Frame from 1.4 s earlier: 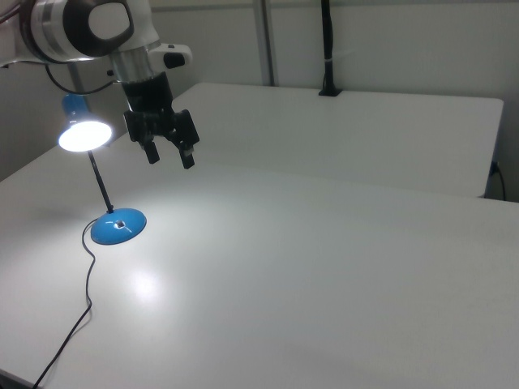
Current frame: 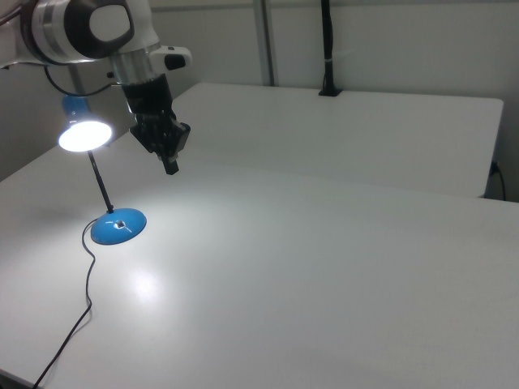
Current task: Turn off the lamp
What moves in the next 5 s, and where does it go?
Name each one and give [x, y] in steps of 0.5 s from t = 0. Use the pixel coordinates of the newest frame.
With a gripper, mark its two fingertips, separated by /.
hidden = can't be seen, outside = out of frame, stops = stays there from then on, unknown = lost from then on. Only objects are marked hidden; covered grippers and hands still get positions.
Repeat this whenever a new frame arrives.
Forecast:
gripper: [174, 173]/[174, 173] [161, 186]/[161, 185] [134, 204]/[134, 204] [127, 209]/[127, 209] [122, 215]/[122, 215] [124, 218]/[123, 218] [118, 223]/[118, 223] [120, 224]/[120, 224] [123, 226]/[122, 226] [126, 232]/[126, 232] [148, 229]/[148, 229]

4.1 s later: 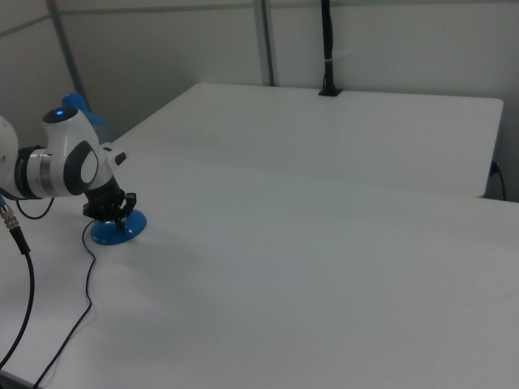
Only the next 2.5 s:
gripper: [123, 227]/[123, 227] [131, 235]/[130, 236] [153, 223]/[153, 223] [157, 190]/[156, 190] [173, 168]/[159, 166] [187, 166]/[156, 160]

